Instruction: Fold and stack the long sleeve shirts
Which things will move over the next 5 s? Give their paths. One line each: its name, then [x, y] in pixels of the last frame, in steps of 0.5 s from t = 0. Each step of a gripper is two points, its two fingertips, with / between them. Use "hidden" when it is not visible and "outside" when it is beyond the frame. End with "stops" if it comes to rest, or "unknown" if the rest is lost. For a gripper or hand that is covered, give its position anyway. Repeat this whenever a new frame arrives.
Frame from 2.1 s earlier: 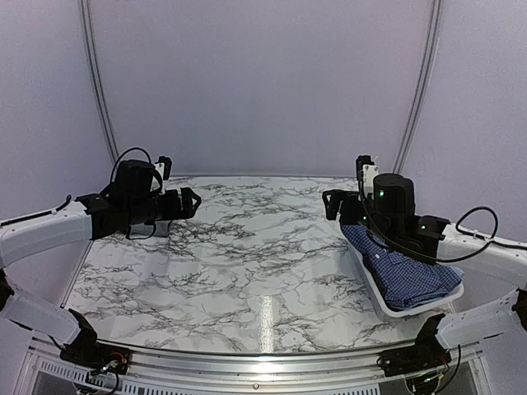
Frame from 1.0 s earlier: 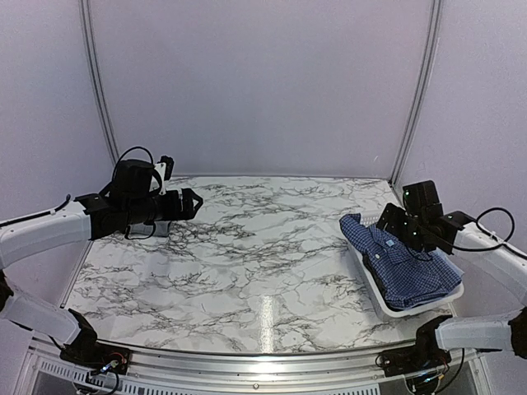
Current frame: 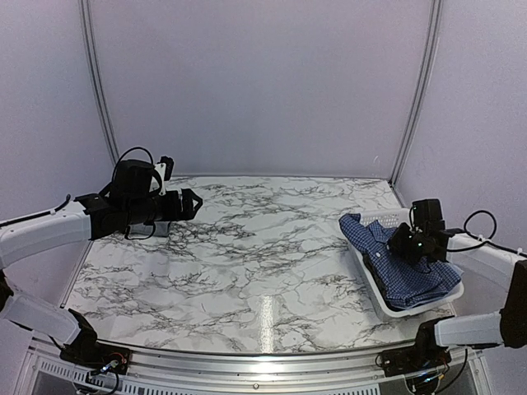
dark blue checkered shirt: [401, 263] [398, 233] [318, 215] [292, 272] [292, 277] [292, 276] [290, 271] [284, 261] [281, 255] stops
robot's left gripper: [173, 204]/[201, 202] [171, 201]/[200, 198] [162, 196]/[192, 191] [159, 204]/[186, 196] [215, 250]/[240, 251] [230, 265]/[249, 266] [255, 222]/[258, 221] [202, 195]/[224, 189] [209, 224]/[229, 221] [235, 243]/[248, 241] [245, 251]/[250, 250]
robot's right gripper: [394, 243]/[394, 243] [375, 164]/[375, 164] [262, 133]/[262, 133] [231, 229]/[254, 217] [295, 247]/[313, 241] [298, 263]/[309, 259] [286, 257]/[286, 257] [246, 202]/[246, 202] [234, 193]/[252, 192] [272, 216]/[293, 212] [279, 245]/[298, 238]

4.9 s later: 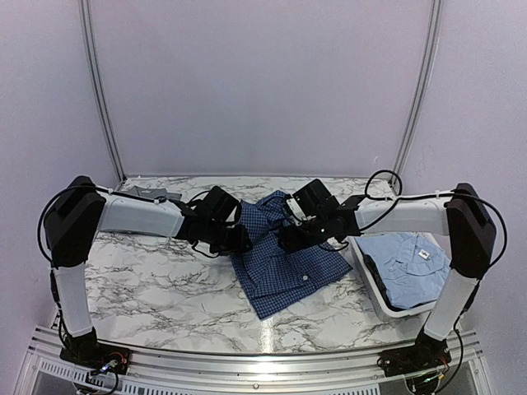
dark blue checkered shirt: [282, 255] [276, 250] [268, 245] [251, 237] [249, 236] [249, 236] [249, 239] [248, 257] [247, 265] stops
robot's left gripper: [242, 250]/[252, 248] [247, 234]/[247, 234] [240, 222]/[240, 222] [221, 210]/[221, 210] [222, 210]/[222, 210] [222, 210]/[222, 210] [217, 209]/[217, 209] [216, 210]/[216, 210] [214, 199]/[214, 199] [194, 198]/[217, 193] [185, 263]/[206, 258]
robot's right gripper: [279, 244]/[299, 237] [285, 246]/[305, 241] [283, 244]/[285, 243] [281, 241]/[286, 240] [260, 221]/[277, 222] [258, 220]/[264, 220] [264, 229]/[264, 229] [274, 306]/[274, 306] [279, 312]/[285, 309] [271, 268]/[291, 261] [254, 264]/[272, 253]

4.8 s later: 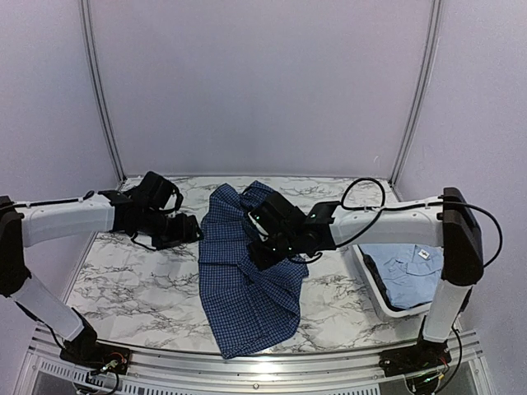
robot's left gripper: [181, 242]/[203, 237] [214, 264]/[233, 258] [221, 260]/[240, 253] [218, 257]/[236, 250] [211, 225]/[231, 222] [225, 224]/[249, 226] [228, 228]/[237, 229] [229, 218]/[232, 219] [224, 215]/[226, 215] [224, 213]/[224, 213] [216, 205]/[216, 205]
robot's right gripper: [252, 258]/[270, 248] [274, 283]/[287, 275] [294, 301]/[294, 301] [305, 320]/[319, 314] [269, 250]/[286, 245] [270, 242]/[288, 238] [275, 243]/[292, 238] [264, 247]/[284, 239] [256, 245]/[277, 237] [261, 248]/[271, 245] [267, 243]/[268, 242]

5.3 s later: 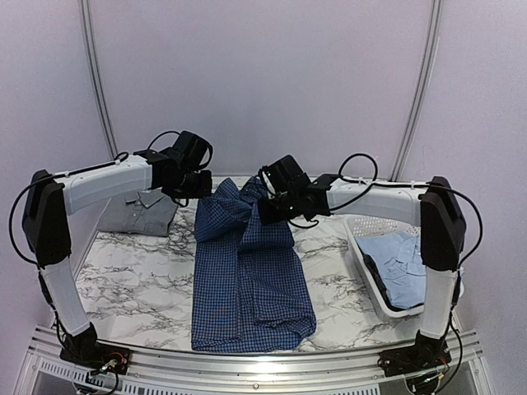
dark blue checkered shirt: [249, 271] [251, 251] [251, 251] [243, 249] [243, 250] stops
robot's left gripper: [202, 190]/[202, 190] [161, 154]/[161, 154] [120, 124]/[120, 124] [98, 120]/[98, 120] [95, 132]/[95, 132] [122, 167]/[122, 167] [139, 199]/[145, 197] [124, 209]/[144, 196] [118, 203]/[142, 186] [127, 211]/[152, 196] [129, 211]/[154, 196]
robot's right gripper: [266, 211]/[266, 211] [315, 154]/[315, 154] [379, 125]/[379, 125] [400, 124]/[400, 124] [405, 123]/[406, 123] [356, 140]/[363, 140] [292, 208]/[305, 202] [265, 271]/[279, 263] [257, 285]/[271, 279] [269, 280]/[270, 280] [308, 289]/[308, 289]

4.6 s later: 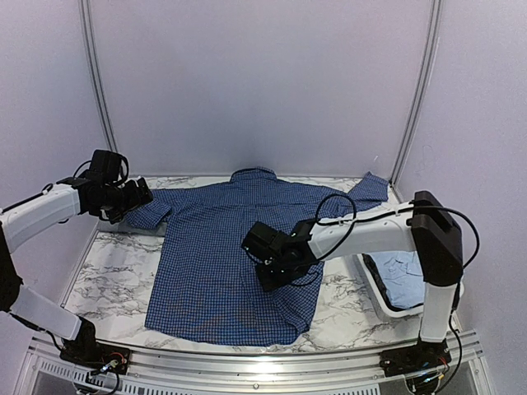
dark blue checkered shirt: [243, 253] [244, 254] [245, 254] [245, 254] [246, 255] [250, 256] [254, 257] stops
robot's left gripper: [127, 211]/[152, 195] [129, 211]/[154, 196] [130, 210]/[155, 195] [131, 215]/[156, 201] [132, 216]/[157, 201] [132, 217]/[158, 203] [133, 219]/[158, 205] [131, 224]/[157, 211] [126, 220]/[150, 206] [145, 210]/[170, 206] [150, 209]/[173, 208]
robot's right gripper: [272, 280]/[272, 280] [320, 297]/[320, 297] [349, 315]/[355, 313] [319, 307]/[333, 305] [333, 310]/[339, 309] [355, 311]/[355, 311] [359, 300]/[367, 299] [310, 278]/[322, 276] [321, 302]/[335, 300] [306, 287]/[321, 285] [294, 266]/[310, 264]

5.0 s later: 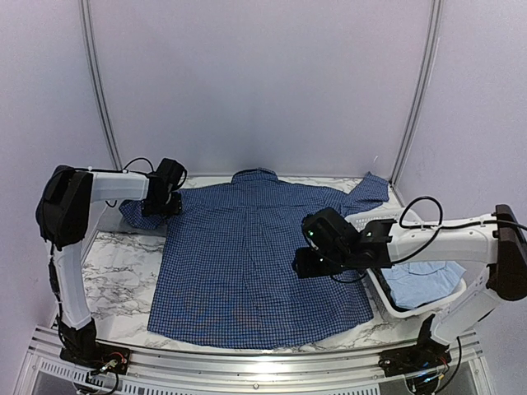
robot's left gripper: [151, 210]/[173, 208] [156, 210]/[164, 210] [162, 194]/[162, 194] [187, 194]/[187, 194] [210, 210]/[210, 210] [225, 224]/[225, 224] [229, 228]/[229, 228] [232, 234]/[232, 234] [233, 237]/[233, 237] [232, 242]/[232, 242] [227, 242]/[233, 242]
robot's right gripper: [294, 265]/[310, 263] [288, 234]/[304, 234] [277, 209]/[291, 209] [263, 212]/[275, 213] [241, 217]/[254, 222] [238, 208]/[250, 217] [241, 220]/[253, 229] [240, 222]/[251, 231] [240, 224]/[250, 233] [240, 232]/[247, 238] [243, 235]/[243, 235]

